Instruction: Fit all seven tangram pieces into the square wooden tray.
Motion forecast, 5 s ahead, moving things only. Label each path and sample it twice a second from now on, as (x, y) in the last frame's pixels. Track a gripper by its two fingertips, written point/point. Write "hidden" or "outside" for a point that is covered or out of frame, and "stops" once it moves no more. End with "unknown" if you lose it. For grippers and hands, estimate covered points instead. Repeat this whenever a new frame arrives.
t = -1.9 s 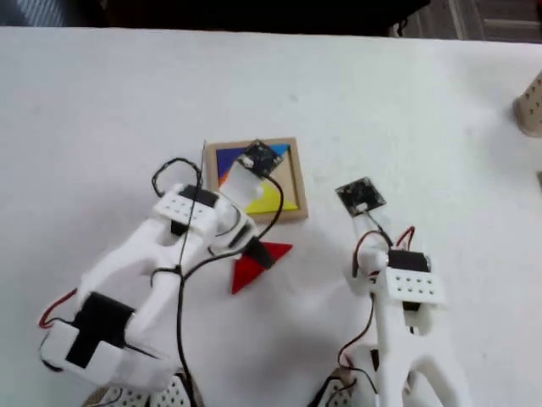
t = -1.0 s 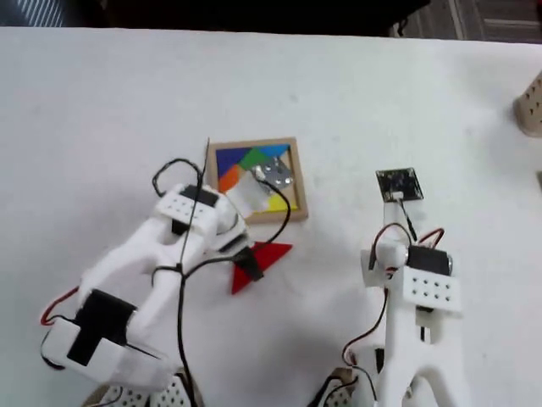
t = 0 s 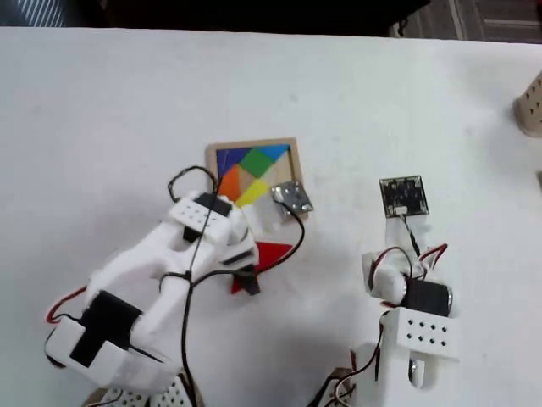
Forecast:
left gripper: (238, 244)/(254, 293) (239, 243)/(263, 284) (239, 243)/(259, 280) (240, 242)/(255, 276) (240, 242)/(256, 276) stops
right gripper: (395, 262)/(379, 265) (390, 265)/(374, 267) (396, 265)/(380, 266) (402, 265)/(386, 265) (406, 268)/(390, 268) stops

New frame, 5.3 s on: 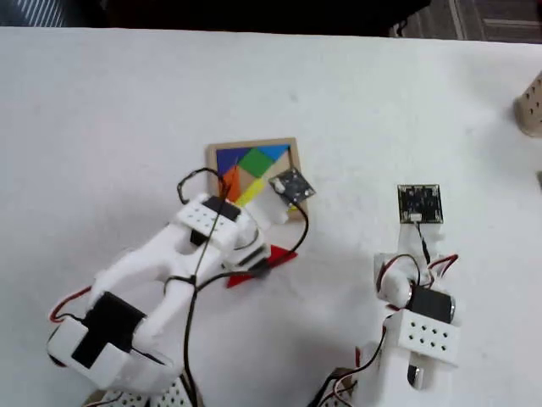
large red triangle piece: (257, 259) (255, 241) (252, 239) (231, 240) stops
left gripper: (243, 244)/(260, 273) (238, 231)/(253, 257) (235, 229)/(251, 254) (224, 228)/(237, 248) (220, 226)/(236, 244) (216, 223)/(239, 238) (214, 220)/(251, 229) (212, 219)/(255, 233) (215, 221)/(258, 243) (217, 220)/(251, 242) (217, 221)/(252, 243)

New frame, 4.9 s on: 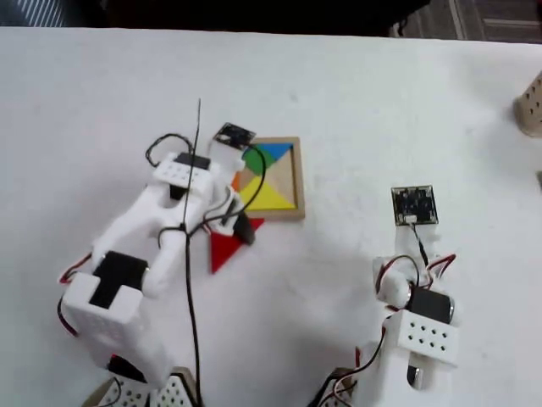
left gripper: (217, 220)/(252, 242) (218, 221)/(252, 247) (219, 227)/(252, 254) (219, 228)/(252, 257) (220, 228)/(250, 259) (217, 222)/(242, 243) (215, 220)/(240, 236) (217, 225)/(245, 246) (222, 231)/(251, 248) stops

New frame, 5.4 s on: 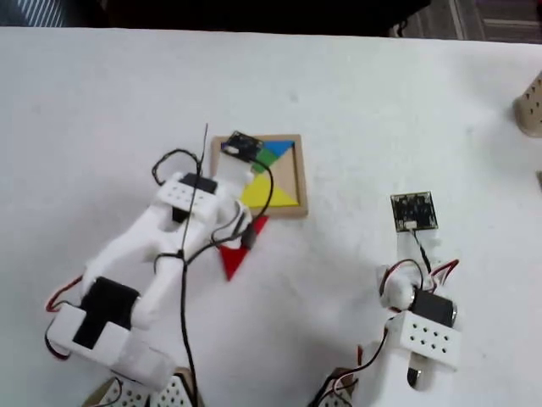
left gripper: (223, 233)/(252, 245) (198, 230)/(224, 241) (220, 238)/(257, 263) (223, 234)/(258, 259) (225, 224)/(257, 256) (225, 224)/(260, 254) (223, 223)/(261, 250) stops

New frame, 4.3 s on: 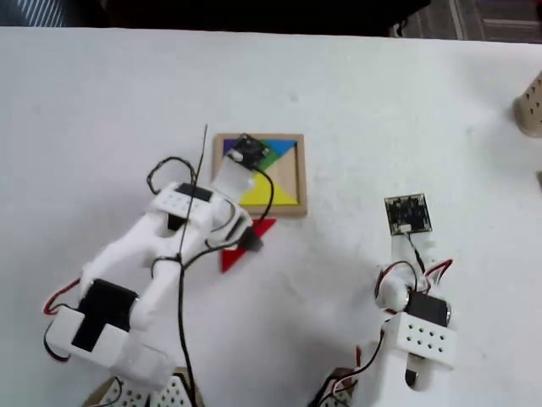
left gripper: (223, 222)/(260, 248) (223, 222)/(260, 248) (224, 222)/(258, 251) (224, 222)/(258, 253) (224, 222)/(256, 253) (223, 221)/(251, 248) (222, 220)/(246, 243) (222, 221)/(244, 243) (223, 224)/(249, 250) (227, 220)/(259, 247) (228, 215)/(256, 243)

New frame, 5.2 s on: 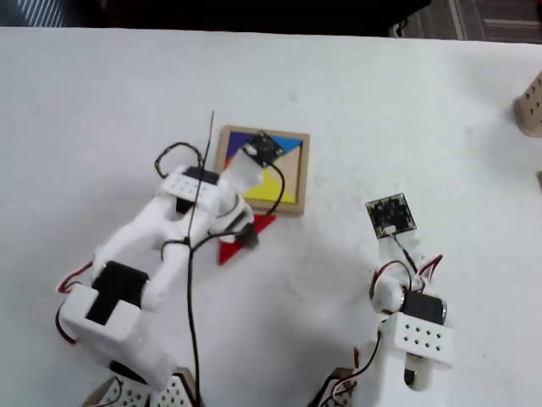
large red triangle piece: (240, 231) (246, 226) (246, 226) (266, 210) (272, 215) (278, 219) stops
square wooden tangram tray: (262, 170) (262, 169) (263, 168) (268, 148) stops
left gripper: (228, 215)/(255, 245) (235, 211)/(250, 242) (236, 210)/(250, 242) (239, 208)/(252, 229) (225, 217)/(240, 234) (212, 225)/(228, 238) (181, 221)/(200, 228) (147, 209)/(168, 211) (146, 206)/(167, 207) stops
right gripper: (392, 276)/(378, 280) (392, 276)/(378, 280) (392, 276)/(378, 280) (392, 276)/(378, 280) (392, 276)/(378, 280) (393, 276)/(378, 280) (356, 254)/(339, 260) (306, 223)/(285, 232) (307, 216)/(285, 223) (310, 217)/(292, 226) (318, 214)/(302, 220)

